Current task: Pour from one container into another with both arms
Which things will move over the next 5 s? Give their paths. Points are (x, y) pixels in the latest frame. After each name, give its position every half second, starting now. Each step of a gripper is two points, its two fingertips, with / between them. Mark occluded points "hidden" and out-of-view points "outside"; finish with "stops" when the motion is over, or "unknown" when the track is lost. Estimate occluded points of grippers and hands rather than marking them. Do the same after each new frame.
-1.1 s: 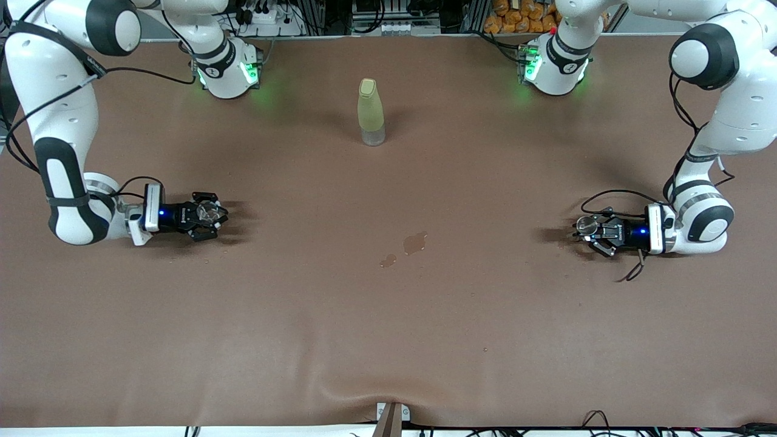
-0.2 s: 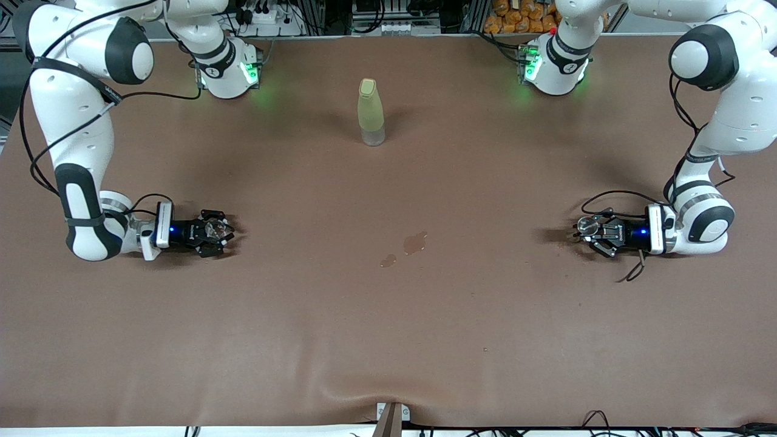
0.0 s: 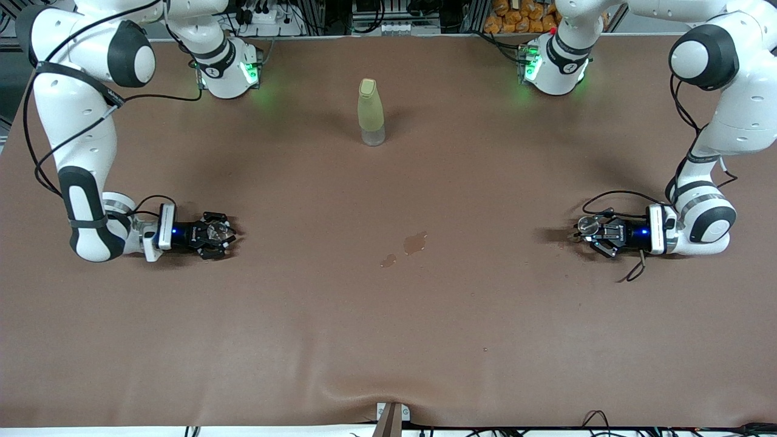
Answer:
robot's left gripper: (575, 226)/(576, 234) (577, 223)/(577, 236) (579, 218)/(579, 241) (597, 220)/(596, 247) (632, 214)/(630, 241) (689, 198)/(690, 230) (730, 188)/(747, 224) (740, 174)/(776, 203) (729, 158)/outside (682, 143)/(733, 154) (668, 135)/(724, 143)
robot's right gripper: (240, 238)/(240, 233) (240, 244)/(241, 230) (234, 251)/(237, 228) (207, 252)/(209, 223) (169, 248)/(171, 217) (117, 231)/(124, 198) (67, 210)/(88, 180) (52, 186)/(89, 166) (68, 168)/(113, 158) (53, 162)/(100, 156) (31, 160)/(82, 156)

